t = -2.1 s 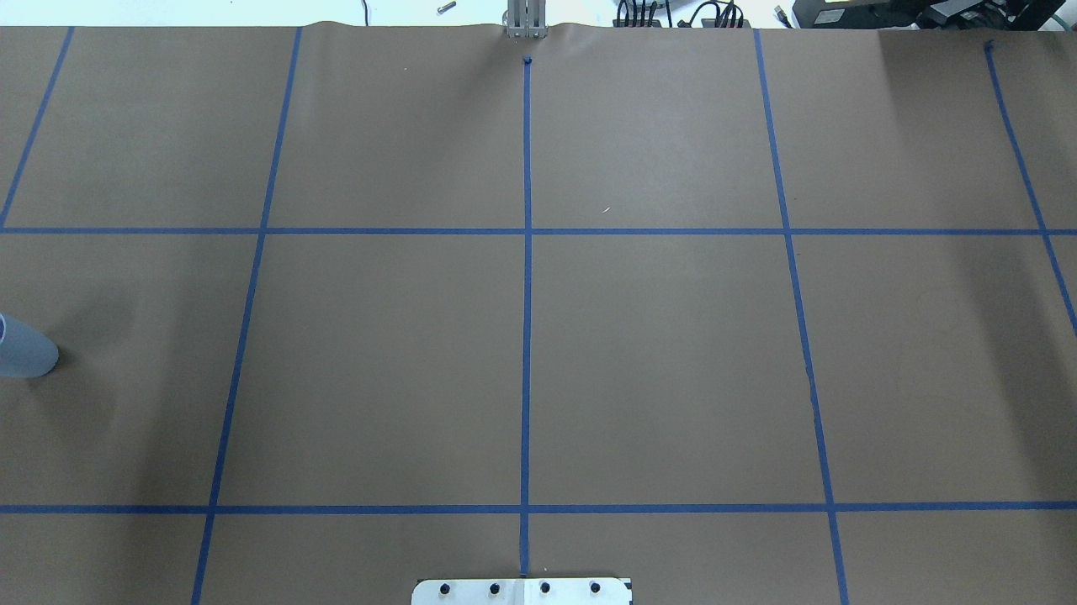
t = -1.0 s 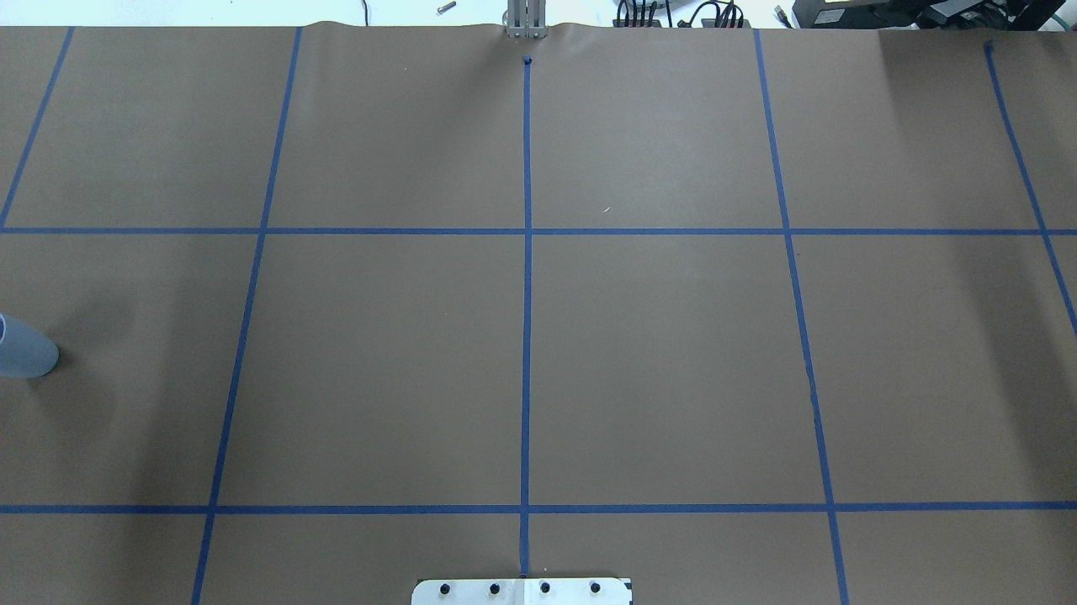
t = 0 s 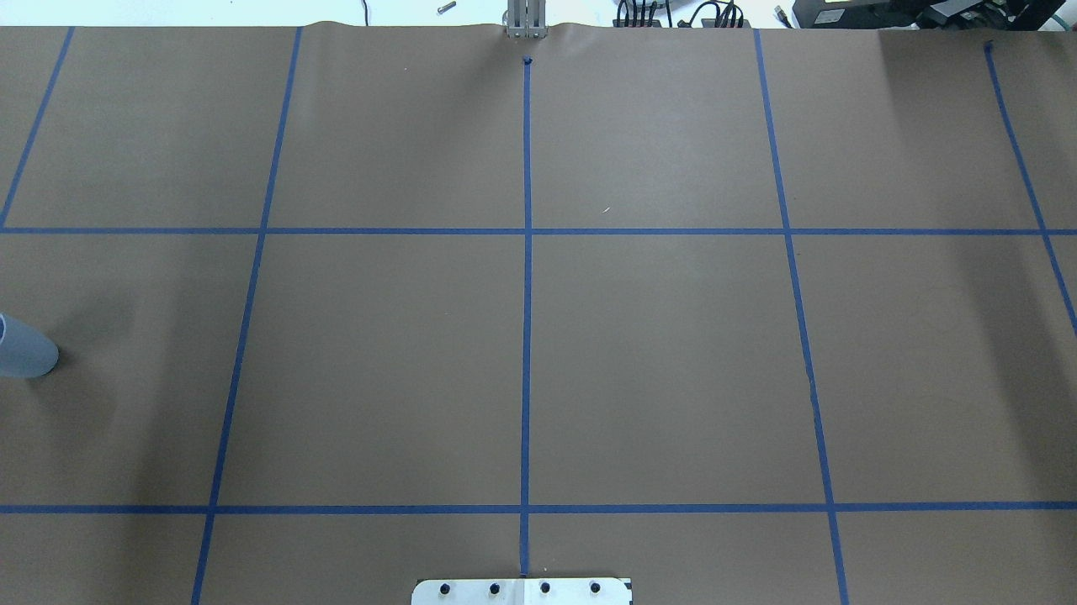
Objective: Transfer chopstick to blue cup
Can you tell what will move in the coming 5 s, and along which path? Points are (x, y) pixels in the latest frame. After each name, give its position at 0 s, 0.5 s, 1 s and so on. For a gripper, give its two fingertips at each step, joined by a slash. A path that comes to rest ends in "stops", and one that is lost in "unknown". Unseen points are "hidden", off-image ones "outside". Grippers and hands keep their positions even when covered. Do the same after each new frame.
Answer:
blue cup: (20, 346) (20, 346) (20, 346) (20, 346) (20, 346) (20, 346) (20, 346) (57, 307) (100, 262) (247, 238) (420, 230)
robot's left gripper: outside outside outside outside outside outside outside outside (33, 293)/(36, 292) (201, 221)/(204, 220) (407, 239)/(410, 237)

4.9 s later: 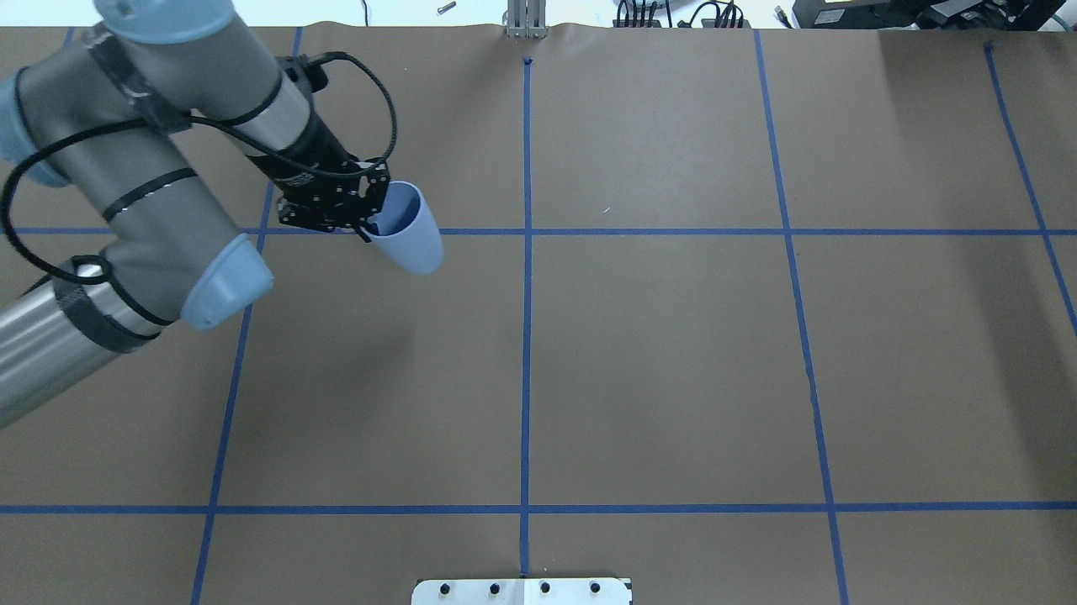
blue cup: (404, 229) (469, 236) (510, 253) (525, 269) (528, 276) stops
robot's left gripper: (371, 235)/(374, 233) (475, 248)/(478, 246) (495, 264)/(498, 263) (498, 275)/(501, 273) (499, 276)/(517, 270) (464, 239)/(530, 216) (447, 228)/(514, 205) (445, 228)/(512, 205) (442, 229)/(510, 207) (437, 231)/(504, 209) (431, 230)/(499, 209)

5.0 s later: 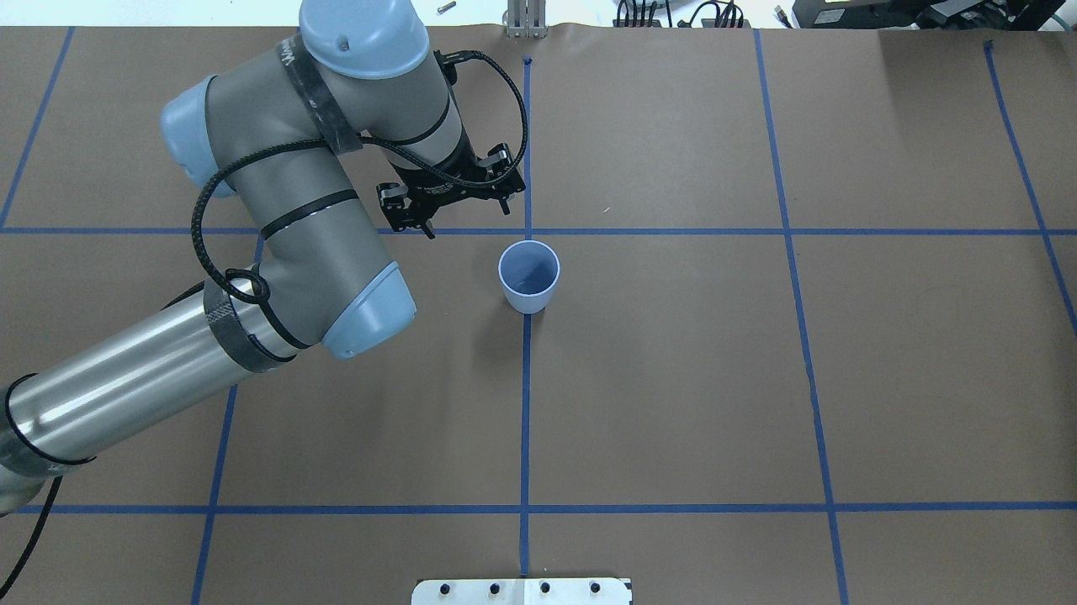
pink chopstick: hidden hidden hidden hidden hidden hidden (1004, 13) (811, 45) (669, 111) (598, 180) (526, 250)
robot's left gripper: (430, 230)/(498, 209) (423, 231)/(492, 210) (423, 229)/(492, 208) (413, 234)/(481, 213) (397, 233)/(465, 213) (300, 178)/(372, 170) (142, 115)/(216, 114) outside/(61, 86) outside outside outside
robot's right gripper: outside outside outside outside outside outside (1067, 10)/(1075, 12) (805, 59)/(813, 61) (646, 135)/(654, 138) (535, 215)/(543, 216) (514, 263)/(522, 264)

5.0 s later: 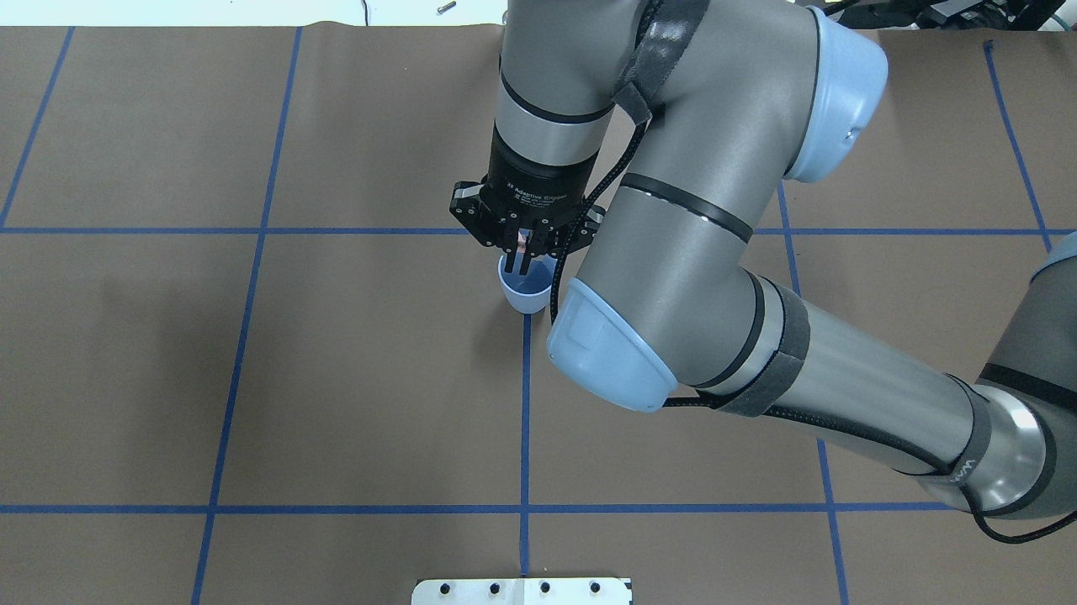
pink chopstick: (523, 252) (525, 270) (527, 288) stops
robot's right gripper: (515, 264)/(522, 265) (524, 296)/(531, 296) (527, 307)/(534, 308) (523, 304)/(530, 305) (510, 291)/(546, 296) (543, 199)/(618, 219) (726, 129)/(798, 153) (955, 148)/(1028, 140) outside outside outside

